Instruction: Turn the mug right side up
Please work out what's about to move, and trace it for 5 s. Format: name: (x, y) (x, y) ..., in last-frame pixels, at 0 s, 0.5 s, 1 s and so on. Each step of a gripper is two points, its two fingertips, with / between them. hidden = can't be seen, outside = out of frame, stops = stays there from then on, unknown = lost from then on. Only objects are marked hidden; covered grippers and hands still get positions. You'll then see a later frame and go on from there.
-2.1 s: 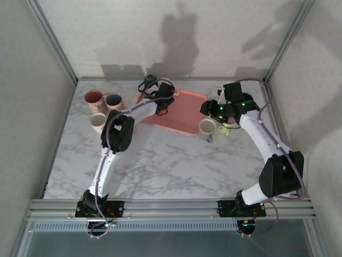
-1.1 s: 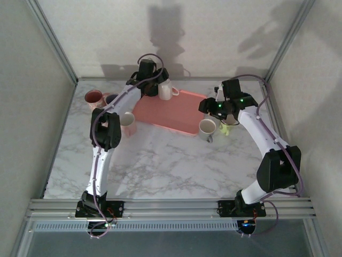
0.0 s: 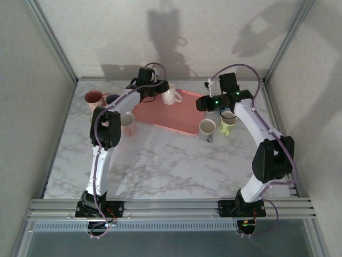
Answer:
white mug: (169, 94) (173, 103) (173, 103) (172, 103) (172, 103) (174, 104) (176, 85) (179, 77) (174, 75) (170, 77) (167, 78)
robot's left gripper: (162, 89)/(168, 87) (162, 96)/(171, 94) (150, 101)/(159, 100) (147, 116)/(156, 116) (146, 117)/(155, 117) (145, 114)/(153, 113) (150, 114)/(155, 109) (158, 109)/(157, 105) (169, 102)/(166, 97) (171, 97)/(168, 93) (170, 93)/(168, 92)
robot's right gripper: (197, 106)/(205, 105) (186, 106)/(193, 102) (180, 109)/(185, 103) (178, 108)/(181, 103) (179, 108)/(180, 106) (181, 109)/(182, 107) (181, 94)/(183, 93) (181, 87)/(183, 87) (176, 85)/(177, 86) (171, 88)/(172, 89) (169, 90)/(170, 91)

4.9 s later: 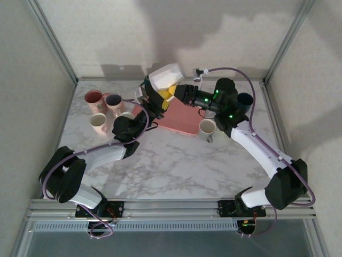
white mug: (167, 78) (168, 79) (167, 79) (167, 79) (163, 92) (157, 112) (153, 126) (152, 131) (152, 133) stops
robot's left gripper: (170, 94)/(168, 92) (170, 94)/(169, 93) (169, 93)/(169, 93) (166, 89)/(167, 89) (157, 104)/(160, 105) (149, 124)/(152, 125) (144, 137)/(147, 138) (144, 139)/(147, 140) (141, 137)/(150, 141) (127, 114)/(138, 115) (129, 97)/(139, 98)
robot's right gripper: (169, 90)/(170, 91) (170, 91)/(171, 91) (172, 97)/(176, 98) (180, 114)/(188, 115) (186, 120)/(194, 120) (186, 118)/(194, 118) (186, 119)/(194, 120) (185, 120)/(193, 121) (185, 120)/(193, 121) (186, 119)/(194, 121) (187, 119)/(196, 121)

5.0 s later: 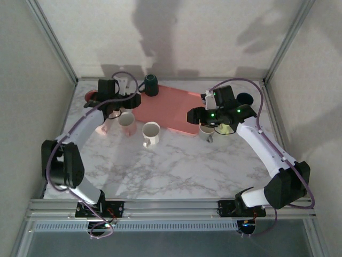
dark green mug: (150, 86) (150, 86) (150, 86) (150, 86) (156, 92) (162, 100) stops
robot's left gripper: (129, 97)/(139, 98) (133, 78)/(143, 79) (138, 75)/(147, 74) (141, 79)/(149, 78) (148, 81)/(155, 81) (156, 93)/(164, 93) (149, 94)/(156, 99) (147, 96)/(153, 104) (152, 100)/(157, 107) (154, 103)/(156, 107) (155, 105)/(156, 106)

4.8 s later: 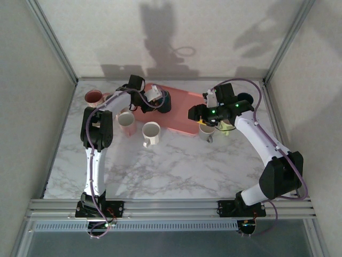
dark green mug: (163, 102) (164, 102) (172, 85) (176, 71) (176, 64) (175, 64) (176, 68) (174, 70) (173, 72) (177, 73) (178, 75)
robot's left gripper: (155, 105)/(156, 107) (155, 106)/(157, 107) (163, 88)/(165, 90) (168, 80)/(169, 81) (170, 72)/(172, 72) (173, 74)/(174, 74) (174, 74)/(175, 73) (174, 73)/(174, 72) (177, 74)/(177, 74) (181, 75)/(181, 74) (180, 77)/(180, 76)
robot's right gripper: (188, 117)/(197, 121) (189, 117)/(197, 121) (189, 118)/(197, 121) (188, 112)/(193, 116) (187, 98)/(188, 103) (188, 86)/(188, 91) (187, 81)/(184, 87) (185, 79)/(182, 85) (184, 84)/(182, 91) (187, 80)/(183, 86) (189, 78)/(185, 83)

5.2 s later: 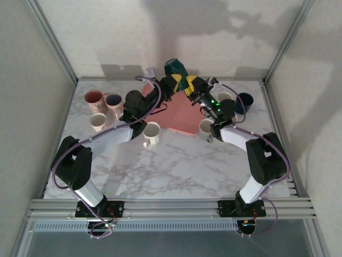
dark green mug: (177, 76) (177, 78) (178, 82) (189, 88) (213, 95) (241, 109) (258, 118) (257, 120) (253, 123) (249, 125) (248, 124)
robot's left gripper: (180, 77)/(180, 77) (179, 82)/(178, 78) (175, 89)/(178, 84) (161, 92)/(168, 90) (161, 93)/(169, 92) (163, 98)/(171, 98) (167, 107)/(176, 109) (168, 108)/(177, 110) (168, 108)/(177, 110) (168, 108)/(177, 110) (166, 106)/(175, 109)
robot's right gripper: (188, 77)/(185, 81) (187, 77)/(187, 78) (187, 79)/(187, 79) (192, 86)/(192, 87) (215, 94)/(216, 95) (243, 106)/(244, 106) (255, 112)/(256, 112) (253, 112)/(253, 113) (249, 116)/(250, 117) (244, 117)/(248, 120) (245, 112)/(252, 117)

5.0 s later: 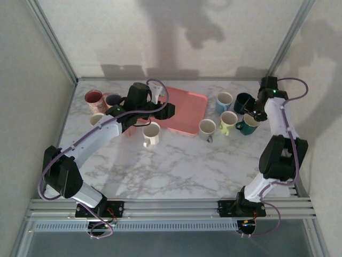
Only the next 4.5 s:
robot's left gripper: (166, 106)/(175, 109) (149, 100)/(161, 102) (113, 100)/(132, 98) (82, 113)/(101, 106) (86, 121)/(105, 117) (91, 124)/(109, 120) stops
robot's right gripper: (245, 112)/(253, 116) (240, 108)/(250, 112) (231, 106)/(247, 109) (226, 104)/(244, 105) (224, 103)/(242, 102) (225, 103)/(243, 103) (225, 112)/(243, 111) (224, 119)/(241, 119) (220, 120)/(238, 119) (220, 120)/(237, 119)

